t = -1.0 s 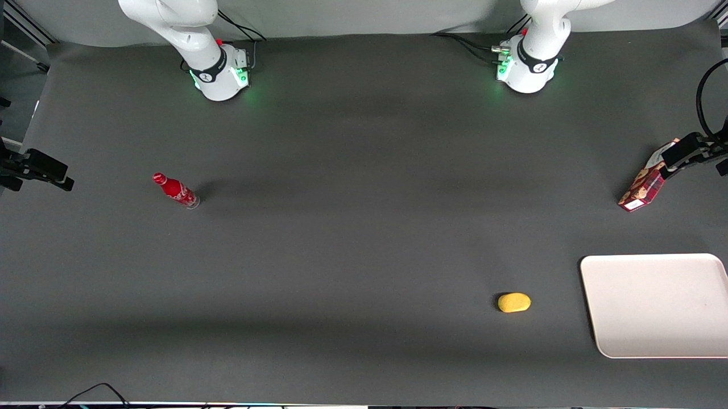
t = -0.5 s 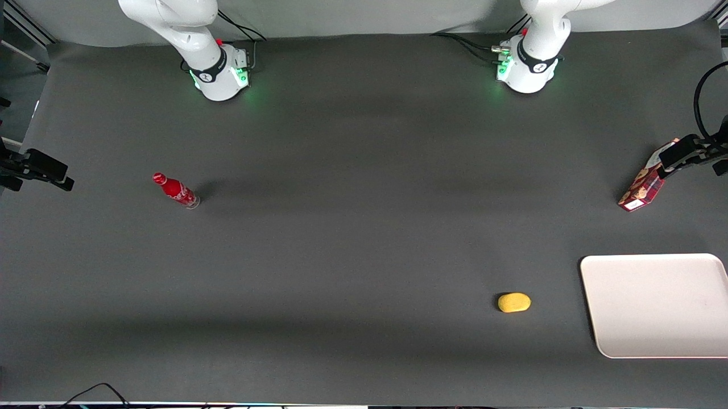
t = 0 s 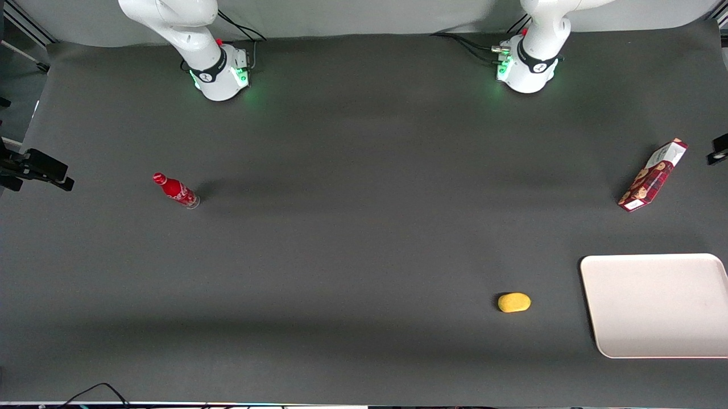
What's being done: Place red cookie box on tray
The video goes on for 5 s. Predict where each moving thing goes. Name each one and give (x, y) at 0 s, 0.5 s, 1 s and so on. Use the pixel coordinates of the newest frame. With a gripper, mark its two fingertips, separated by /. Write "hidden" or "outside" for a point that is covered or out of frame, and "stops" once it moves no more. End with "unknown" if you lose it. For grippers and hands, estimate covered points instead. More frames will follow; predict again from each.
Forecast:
red cookie box: (653, 175) (653, 175) (653, 175) (653, 175) (653, 175) (653, 175) (665, 180) (679, 186) (706, 198) (721, 210) (727, 235)
right gripper: (713, 142)/(709, 160) outside (685, 149)/(682, 162) (664, 153)/(671, 162) (647, 160)/(660, 169) (650, 163)/(661, 171) (662, 171)/(674, 178) (677, 181)/(688, 185) (709, 194)/(718, 197) outside outside

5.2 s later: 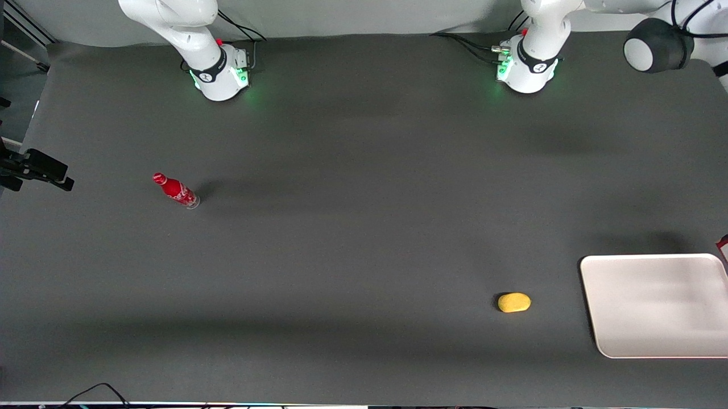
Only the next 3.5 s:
red cookie box: (727, 250) (722, 279) (721, 284) (717, 291) stops
right gripper: outside outside outside (714, 287)/(726, 290) (712, 280)/(726, 280) (702, 247)/(711, 250) (679, 199)/(678, 211) (665, 173)/(661, 190)

